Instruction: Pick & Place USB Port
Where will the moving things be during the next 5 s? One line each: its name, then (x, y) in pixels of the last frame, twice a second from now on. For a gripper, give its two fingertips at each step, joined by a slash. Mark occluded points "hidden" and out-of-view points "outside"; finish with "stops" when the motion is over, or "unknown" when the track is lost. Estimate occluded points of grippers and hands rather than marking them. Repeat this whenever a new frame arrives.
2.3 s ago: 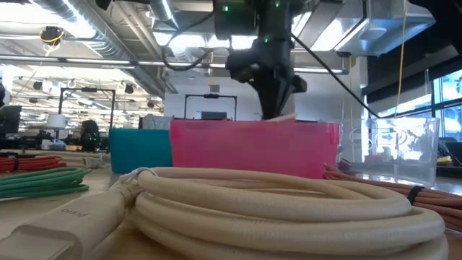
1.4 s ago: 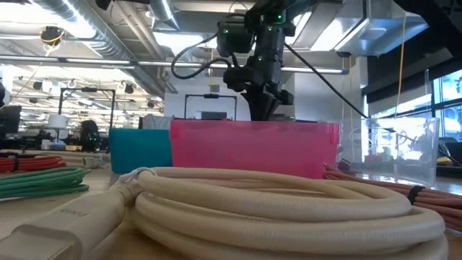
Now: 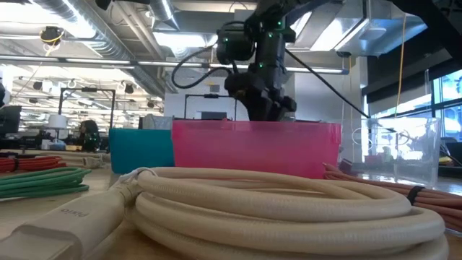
small item in clear plastic bag: hidden hidden hidden hidden hidden hidden hidden hidden hidden (181, 61) (185, 94)
robot's left gripper: (151, 4)/outside (151, 4)/outside (112, 40)/(120, 31) (44, 82)/(34, 68) outside outside outside outside (87, 46)/(87, 45) (184, 45)/(184, 44) (187, 96)/(187, 96)
robot's right gripper: (255, 136)/(263, 139) (273, 88)/(280, 88) (289, 30)/(297, 33) (298, 18)/(305, 21) (298, 18)/(305, 20) (298, 18)/(305, 20) (297, 18)/(303, 20) stops

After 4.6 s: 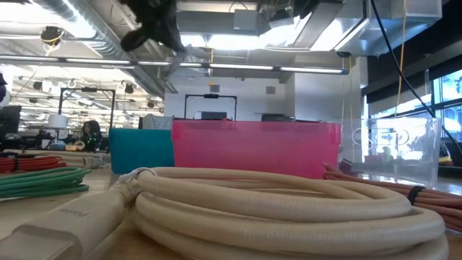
small item in clear plastic bag: (181, 61) (184, 103) hidden hidden hidden hidden hidden hidden hidden hidden hidden
robot's left gripper: (183, 55)/(183, 55) (186, 105)/(186, 105) (179, 132)/(179, 132) (176, 154)/(176, 154) (182, 156)/(187, 155) (188, 116)/(199, 110) (194, 59)/(201, 51) (176, 38)/(181, 31) (120, 49)/(123, 47) (78, 62)/(78, 62) (75, 104)/(70, 104)
robot's right gripper: (295, 17)/(301, 19) (298, 18)/(301, 19) (300, 19)/(303, 19) (300, 19)/(303, 20) (300, 19)/(303, 20) (300, 19)/(303, 19) (286, 36)/(293, 36) (299, 77)/(306, 77) (345, 62)/(355, 64) (356, 57)/(367, 59) (355, 57)/(364, 59)

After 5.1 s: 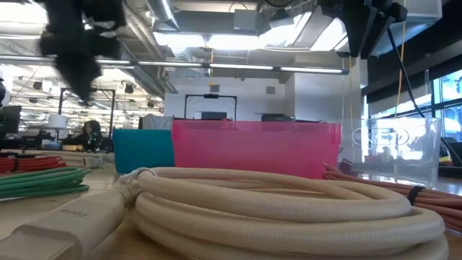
coiled beige cable: (66, 160) (66, 160) (66, 160) (65, 158) (79, 136) (120, 85) (168, 51) (218, 21) (234, 41) (241, 74) (248, 107)
robot's left gripper: (87, 107)/(83, 106) (87, 131)/(88, 130) (90, 150)/(94, 150) (88, 164)/(92, 165) (73, 148)/(73, 148) (123, 81)/(123, 81) outside outside (233, 24)/(232, 23) (233, 63)/(233, 63) (226, 113)/(226, 113)
robot's right gripper: (355, 57)/(363, 59) (353, 58)/(362, 60) (353, 57)/(362, 60) (352, 58)/(361, 60) (353, 58)/(360, 60) (352, 58)/(360, 60) (352, 58)/(359, 60) (344, 53)/(352, 53) (352, 41)/(361, 42) stops

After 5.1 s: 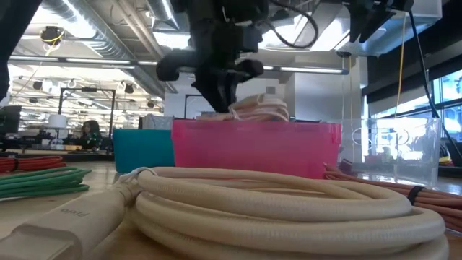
robot's left gripper: (226, 120)/(226, 120) (225, 148)/(224, 148) (241, 145)/(237, 146) (243, 132)/(234, 135) (247, 85)/(239, 85) outside outside outside outside stops
robot's right gripper: (351, 43)/(360, 43) (351, 43)/(360, 43) (351, 43)/(360, 43) (351, 43)/(360, 43) (351, 43)/(360, 43) (351, 37)/(360, 42) (341, 6)/(354, 20) (349, 59)/(372, 71) (378, 109)/(403, 119) (414, 132)/(443, 144) (414, 192)/(446, 199)

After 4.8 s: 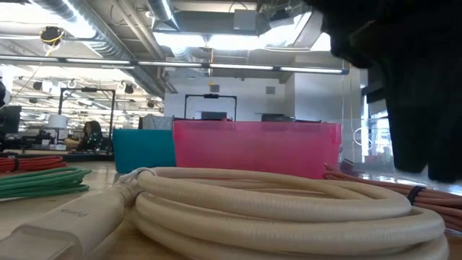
reddish-brown wire bundle: (410, 198) (410, 200) (419, 157) (397, 18) (389, 61) (377, 96) (370, 142) (362, 167) (359, 168) stops
robot's right gripper: (412, 172)/(444, 182) (431, 197)/(436, 198) outside (418, 7)/(418, 7) (394, 63)/(394, 63) (373, 97)/(373, 97) (373, 142)/(373, 142) (357, 162)/(357, 162) (356, 162)/(356, 162) (345, 160)/(357, 161) (333, 111)/(352, 114)

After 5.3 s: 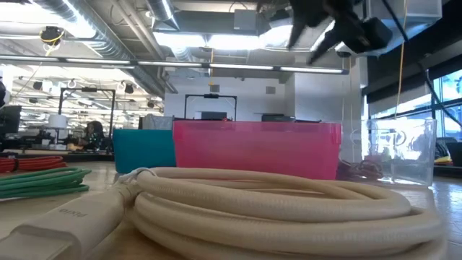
robot's right gripper: (290, 50)/(307, 65) (251, 12)/(265, 32) (284, 65)/(297, 71) (311, 100)/(322, 101) (323, 140)/(333, 142) (318, 158)/(329, 160) (322, 172)/(330, 172) (320, 170)/(321, 170) (299, 120)/(299, 120) (267, 32)/(268, 33) outside

